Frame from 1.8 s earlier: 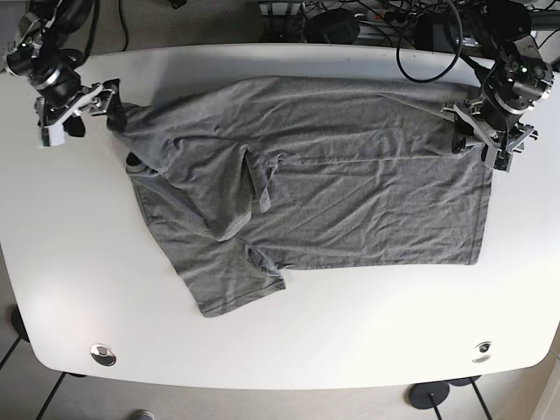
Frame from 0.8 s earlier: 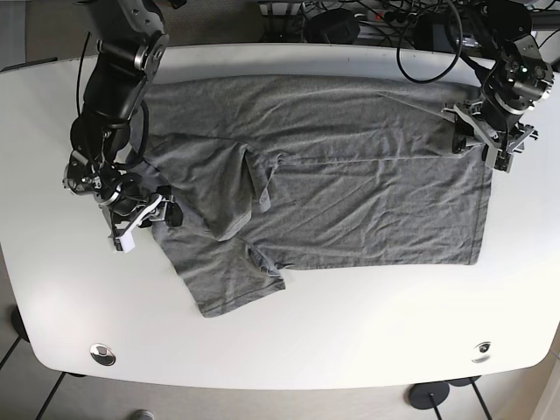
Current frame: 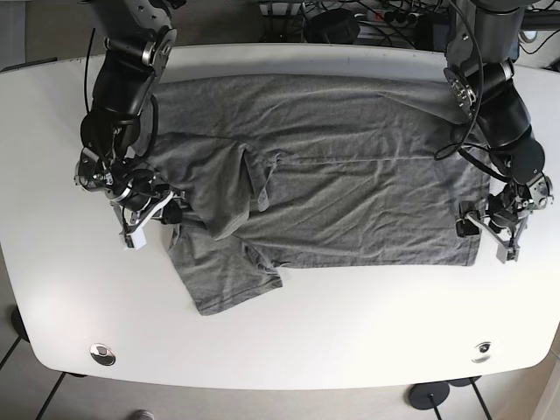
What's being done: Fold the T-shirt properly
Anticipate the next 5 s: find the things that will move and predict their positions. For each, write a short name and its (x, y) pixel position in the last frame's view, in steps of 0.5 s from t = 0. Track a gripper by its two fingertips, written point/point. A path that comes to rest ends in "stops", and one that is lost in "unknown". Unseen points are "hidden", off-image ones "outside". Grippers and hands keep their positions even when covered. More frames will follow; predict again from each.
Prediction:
grey T-shirt: (299, 178) (298, 239) (297, 300) (296, 360) (312, 310) (326, 277) (333, 273) (333, 272) (323, 250) (313, 228) (303, 207)
robot's left gripper: (492, 239)/(464, 241) (446, 240)/(445, 241) (475, 255)/(474, 254) outside (498, 383)/(496, 383) (492, 205)/(491, 205) (497, 181)/(496, 181) (498, 183)/(497, 183) (494, 154)/(493, 153) (491, 141)/(490, 141) (489, 142)/(488, 142)
robot's right gripper: (175, 220)/(173, 220) (177, 220)/(174, 220) (152, 230)/(149, 230) outside (93, 362)/(90, 362) (135, 190)/(133, 190) (230, 223)/(200, 234) (207, 217)/(205, 218) (134, 135)/(132, 135) (189, 140)/(159, 148) (149, 119)/(147, 120)

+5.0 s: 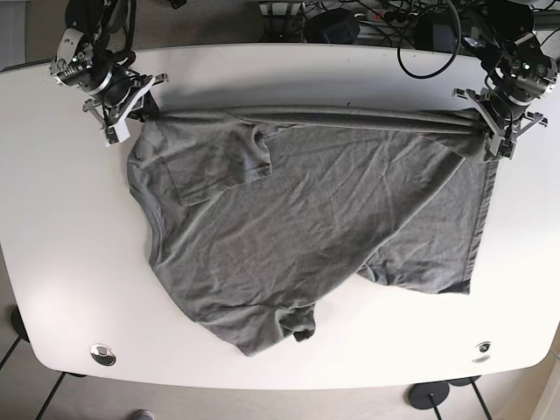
grey T-shirt: (303, 207) (303, 200) (303, 194) stops
robot's left gripper: (489, 142)/(488, 142) (495, 141)/(494, 141) (494, 141)/(492, 140) (494, 141)/(493, 140) (491, 134)/(489, 134) (491, 135)/(489, 134) (494, 153)/(493, 153) (490, 145)/(489, 145) (489, 145)/(488, 144) stops
robot's right gripper: (149, 119)/(147, 120) (147, 110)/(115, 117) (207, 144)/(179, 152) (215, 126)/(187, 138) (216, 127)/(188, 139) (221, 136)/(195, 146) (184, 138)/(183, 138) (200, 121)/(179, 128) (201, 129)/(179, 135) (204, 129)/(177, 135) (212, 131)/(185, 140)

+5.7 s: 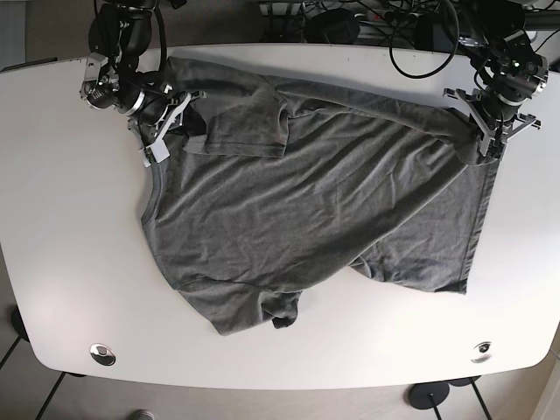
grey T-shirt: (304, 190) (304, 190) (304, 190) (304, 190) (304, 190) (304, 195) (303, 203) (303, 206) (303, 206) (306, 199) (312, 183)
robot's left gripper: (480, 146)/(478, 146) (484, 153)/(483, 152) (491, 160)/(490, 159) (483, 165)/(482, 165) (483, 164)/(482, 163) (483, 160)/(481, 160) (480, 190)/(479, 190) (487, 183)/(486, 183) (494, 187)/(470, 181) (526, 139)/(505, 139) (501, 138)/(499, 138)
robot's right gripper: (199, 134)/(198, 135) (194, 131)/(192, 131) (188, 168)/(186, 169) (185, 141)/(154, 148) (220, 130)/(199, 137) (205, 139)/(204, 140) (187, 195)/(186, 196) (185, 206)/(184, 207) (199, 195)/(159, 211) (171, 118)/(147, 125) (163, 115)/(161, 116)

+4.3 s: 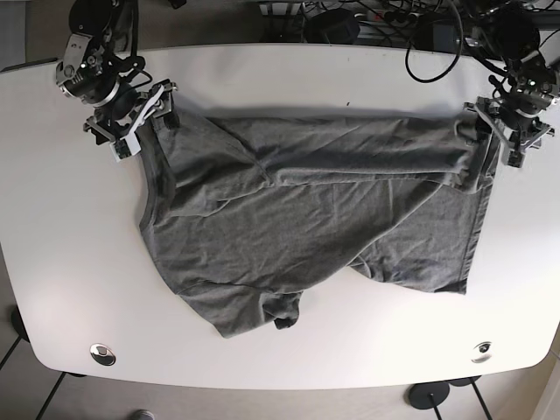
grey T-shirt: (304, 206) (310, 189) (316, 173) (317, 156) (318, 145) (318, 145) (318, 145) (318, 145) (323, 151) (329, 158) (325, 142)
robot's left gripper: (507, 156)/(483, 149) (514, 136)/(496, 135) (522, 114)/(520, 114) (535, 88)/(526, 88) (533, 168)/(512, 165) (503, 208)/(481, 203) (530, 220)/(511, 225) (508, 227)/(480, 235) (483, 244)/(483, 244) (525, 249)/(525, 249) (531, 208)/(531, 208)
robot's right gripper: (174, 130)/(138, 143) (165, 115)/(159, 117) (152, 98)/(150, 99) (149, 69)/(144, 71) (142, 136)/(111, 143) (179, 240)/(151, 246) (206, 239)/(187, 243) (202, 237)/(200, 238) (202, 238)/(200, 238) (180, 252)/(178, 252) (153, 219)/(150, 220)

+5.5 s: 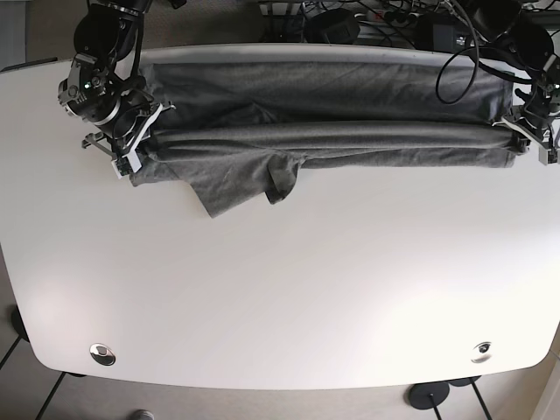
grey T-shirt: (318, 121) (318, 119) (318, 118) (322, 116) (319, 112) (322, 112) (325, 111) (325, 111) (322, 124) (303, 164) (302, 164)
robot's left gripper: (525, 151)/(524, 151) (519, 175)/(501, 174) (498, 144)/(481, 143) (497, 144)/(480, 143) (496, 144)/(479, 144) (502, 144)/(485, 142) (502, 144)/(485, 143) (511, 150)/(493, 148) (490, 145)/(473, 143) (506, 185)/(478, 186) (490, 173)/(465, 177)
robot's right gripper: (149, 153)/(146, 153) (190, 177)/(150, 192) (229, 186)/(199, 195) (189, 182)/(187, 183) (168, 106)/(166, 107) (181, 98)/(149, 109) (262, 142)/(253, 147) (220, 159)/(209, 165) (213, 118)/(201, 122) (178, 153)/(167, 156) (180, 150)/(169, 154)

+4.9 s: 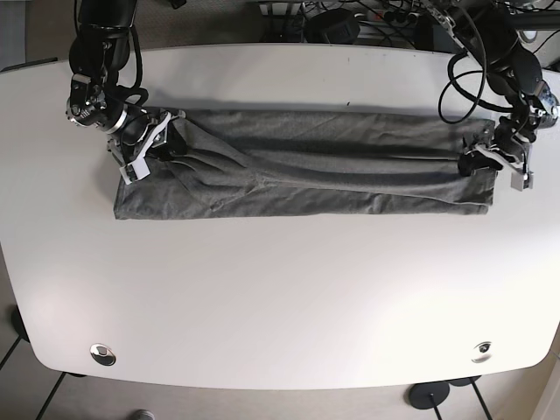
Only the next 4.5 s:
grey T-shirt: (302, 164) (302, 165) (266, 166) (256, 167) (253, 168) (253, 168) (248, 170) (245, 179) (252, 186) (265, 189)
robot's left gripper: (494, 171)/(468, 176) (472, 183)/(470, 183) (404, 198)/(401, 197) (321, 190)/(313, 187) (270, 209)/(249, 195) (367, 192)/(361, 188) (378, 185)/(375, 184) (387, 185)/(385, 185) (353, 175)/(351, 175) (335, 171)/(333, 171)
robot's right gripper: (180, 150)/(169, 154) (179, 150)/(168, 153) (180, 150)/(169, 153) (190, 150)/(179, 153) (192, 150)/(181, 153) (138, 170)/(111, 169) (137, 164)/(112, 154) (158, 157)/(155, 156) (201, 193)/(197, 194) (279, 200)/(276, 201)

